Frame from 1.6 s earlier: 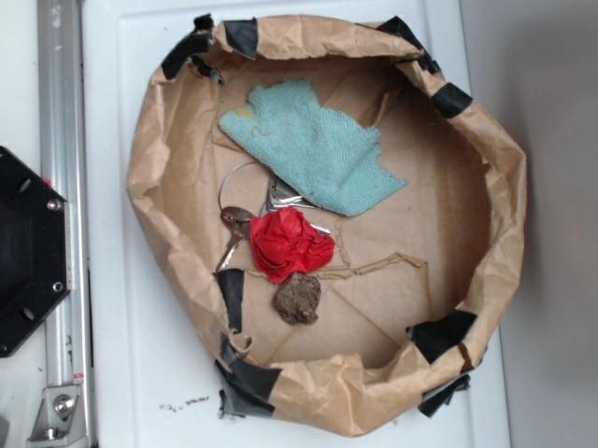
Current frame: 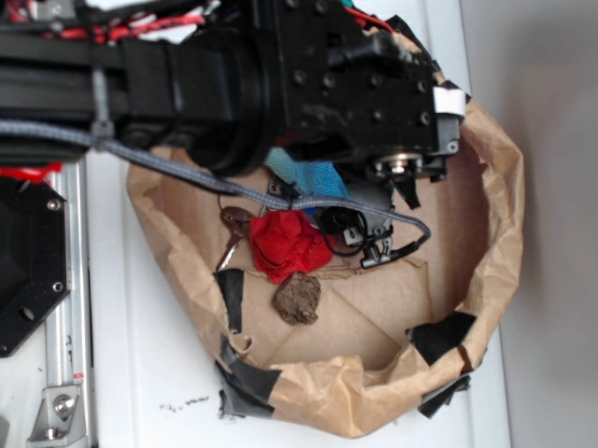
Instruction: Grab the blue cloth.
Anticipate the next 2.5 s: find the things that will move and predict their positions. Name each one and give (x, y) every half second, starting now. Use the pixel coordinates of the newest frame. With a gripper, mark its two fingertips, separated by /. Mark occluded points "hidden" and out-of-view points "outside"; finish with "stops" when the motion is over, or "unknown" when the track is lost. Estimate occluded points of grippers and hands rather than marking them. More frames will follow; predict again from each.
blue cloth: (310, 149) (311, 151) (315, 147) (322, 133) (318, 140) (313, 149)
red crumpled paper: (290, 245) (282, 243) (278, 241) stops
black robot gripper: (344, 191)/(327, 107) (327, 185)/(314, 119) (321, 172)/(312, 125) (329, 147)/(324, 124) (335, 146)/(332, 127) (340, 149)/(336, 131)

